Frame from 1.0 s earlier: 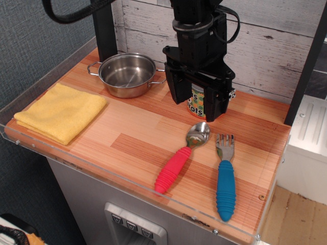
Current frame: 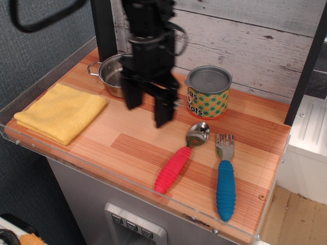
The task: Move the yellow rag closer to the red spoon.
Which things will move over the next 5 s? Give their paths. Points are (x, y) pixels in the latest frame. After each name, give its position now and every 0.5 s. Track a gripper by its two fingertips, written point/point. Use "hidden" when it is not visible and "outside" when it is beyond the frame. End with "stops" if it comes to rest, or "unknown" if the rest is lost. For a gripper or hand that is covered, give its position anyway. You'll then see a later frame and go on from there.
yellow rag: (61, 113) (61, 113) (61, 113) (61, 113) (61, 113) (64, 116) (72, 123) (72, 123) (73, 124) (83, 127) (97, 132)
black robot gripper: (131, 109)/(160, 127) (95, 104)/(120, 119) (59, 99)/(79, 112) (51, 104)/(59, 111) (53, 113)/(57, 116) (56, 116)/(60, 118) (68, 125)/(72, 128) (77, 133)/(81, 136) (80, 135)/(84, 137) (90, 138)/(95, 141) (104, 143)/(109, 145)

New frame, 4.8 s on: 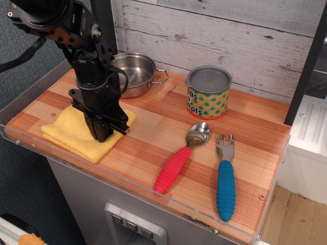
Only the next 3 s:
yellow rag: (90, 130) (109, 136) (123, 140) (128, 141) (127, 142) (122, 141) (121, 140)
black robot gripper: (97, 140)/(101, 142) (116, 147)/(121, 149) (131, 150)/(136, 153) (136, 152)/(141, 155) (133, 151)/(142, 156) (122, 140)/(146, 152) (118, 121)/(149, 136)

